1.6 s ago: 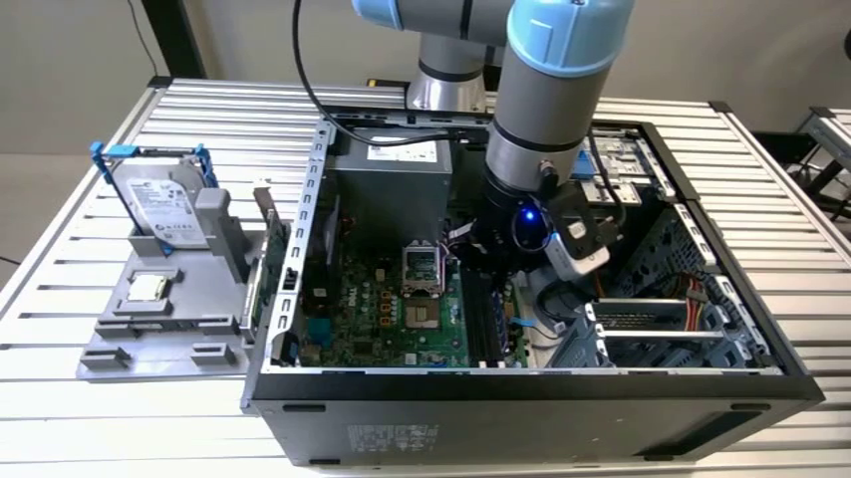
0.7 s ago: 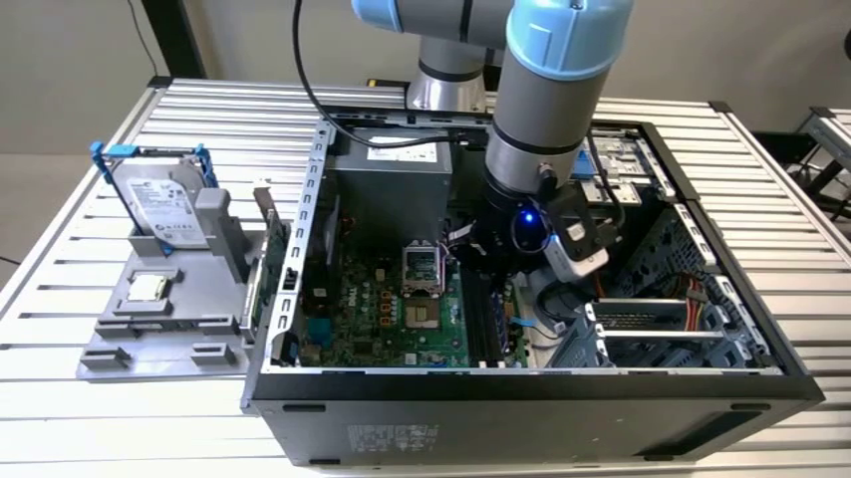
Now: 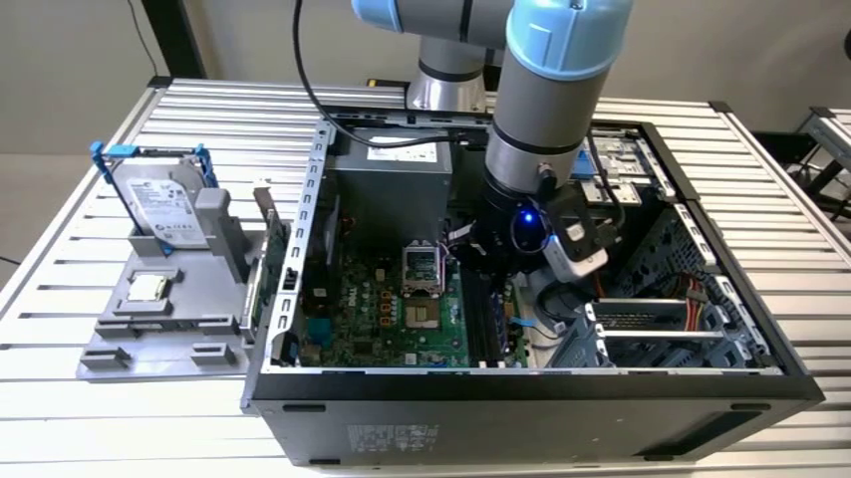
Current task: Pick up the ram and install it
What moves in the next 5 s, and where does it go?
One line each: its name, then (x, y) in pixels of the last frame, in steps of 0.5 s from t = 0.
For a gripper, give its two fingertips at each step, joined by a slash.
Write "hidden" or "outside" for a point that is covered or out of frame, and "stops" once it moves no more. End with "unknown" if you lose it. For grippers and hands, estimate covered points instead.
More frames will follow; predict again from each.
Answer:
gripper: (493, 288)/(493, 288) (493, 288)/(493, 288) (493, 289)/(493, 289) (493, 290)/(493, 290) (492, 292)/(492, 292) (492, 292)/(492, 292) (528, 286)/(458, 286) (530, 281)/(459, 281) (536, 269)/(462, 269) (537, 263)/(463, 263) (498, 270)/(498, 270)

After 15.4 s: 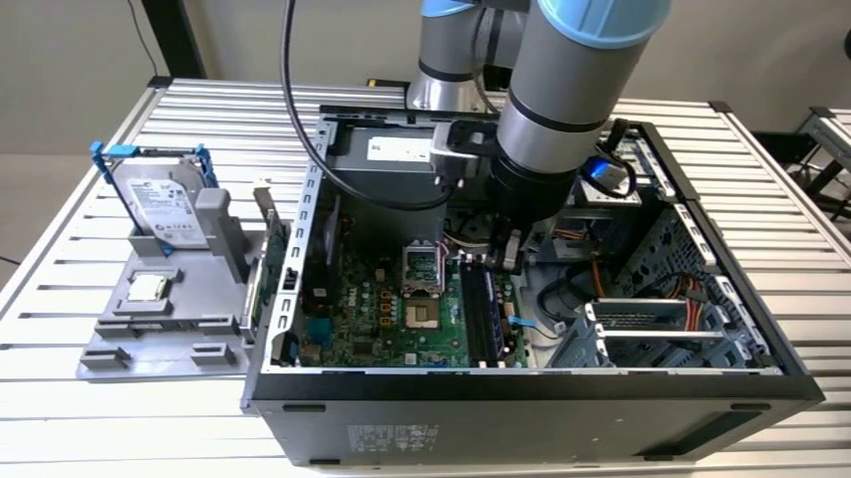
gripper: (493, 268)/(493, 268) (492, 268)/(492, 268) (492, 270)/(492, 270) (492, 271)/(492, 271) (494, 275)/(494, 275) (494, 284)/(494, 284) (493, 289)/(493, 289) (492, 293)/(492, 293) (491, 296)/(491, 296) (493, 291)/(493, 291) (496, 282)/(496, 282)

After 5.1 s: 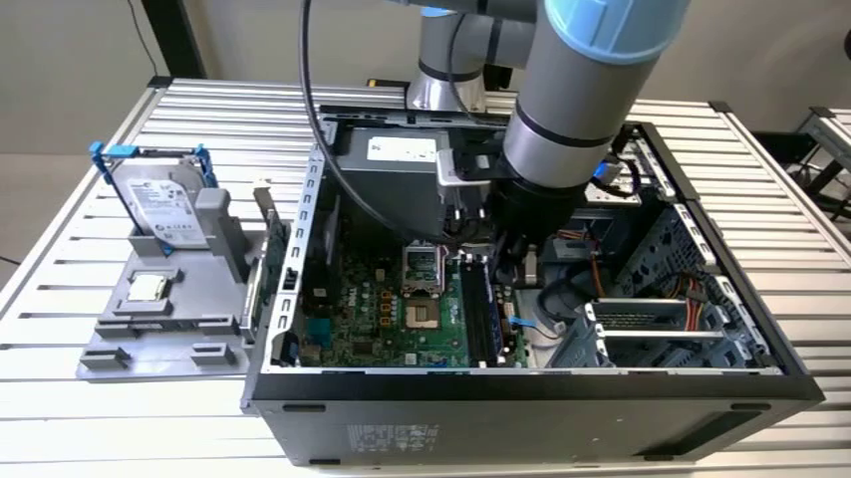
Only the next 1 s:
gripper: (497, 280)/(497, 280) (501, 269)/(501, 269) (504, 260)/(504, 260)

